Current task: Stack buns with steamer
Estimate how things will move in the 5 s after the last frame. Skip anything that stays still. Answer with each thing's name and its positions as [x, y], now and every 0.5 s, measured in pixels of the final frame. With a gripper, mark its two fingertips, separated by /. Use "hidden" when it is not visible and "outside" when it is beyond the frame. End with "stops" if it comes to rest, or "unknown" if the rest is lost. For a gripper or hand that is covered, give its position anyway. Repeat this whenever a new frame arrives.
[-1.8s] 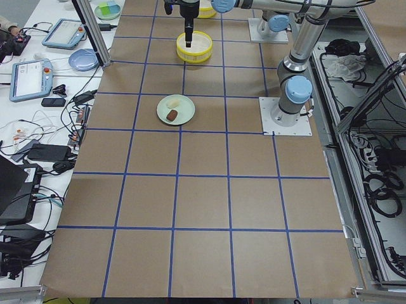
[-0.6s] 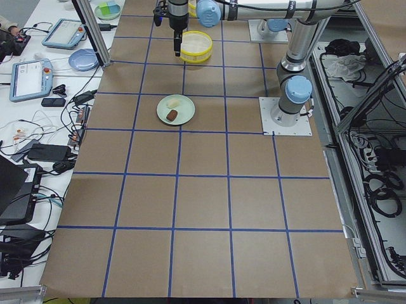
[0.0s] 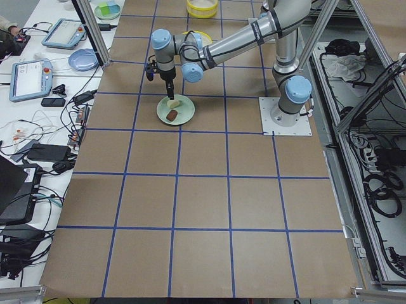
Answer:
white bun: [173, 103] [173, 103] [173, 103] [174, 104] [174, 103] [172, 96] [176, 78] [183, 60] [189, 53] [194, 46] [195, 45]
robot's left gripper: [173, 98]/[172, 85] [170, 106]/[169, 93] [172, 107]/[171, 95] [174, 107]/[173, 97] [176, 105]/[176, 102] [173, 99]/[173, 98] [177, 80]/[176, 79] [186, 53]/[186, 53] [193, 42]/[193, 41] [195, 42]/[195, 40] [194, 42]/[194, 32]

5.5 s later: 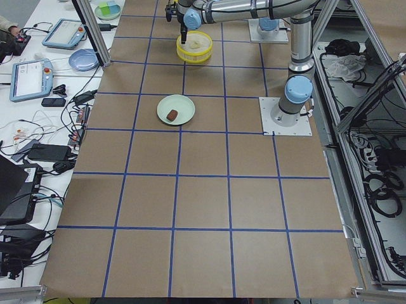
brown bun: [172, 115] [172, 115] [172, 115] [172, 115] [172, 115] [172, 115] [172, 115] [171, 113] [170, 108] [172, 87] [179, 61]
robot's left gripper: [184, 44]/[184, 32] [176, 62]/[176, 50] [175, 89]/[174, 76] [174, 105]/[173, 91] [173, 113]/[172, 100] [176, 117]/[174, 106] [174, 119]/[172, 108] [172, 117]/[172, 112] [170, 111]/[170, 110] [172, 85]/[171, 84] [182, 51]/[182, 50]
robot's right gripper: outside [189, 10]/[189, 9] [192, 22]/[192, 21] [193, 25]/[193, 24] [194, 26]/[194, 25] [192, 23]/[192, 18] [191, 5]/outside outside stops

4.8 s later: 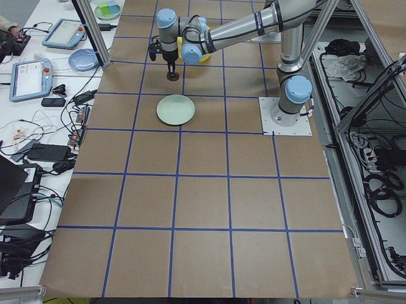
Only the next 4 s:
brown bun: [173, 77] [186, 42] [190, 38] [193, 38] [196, 39] [196, 40] stops
robot's left gripper: [176, 66]/[176, 65] [187, 41]/[187, 40] [193, 35]/[193, 34] [195, 36]/[194, 30] [194, 36]/[192, 24] [182, 39]/[182, 27] [179, 43]/[179, 30] [187, 36]/[186, 24] [189, 38]/[189, 26]

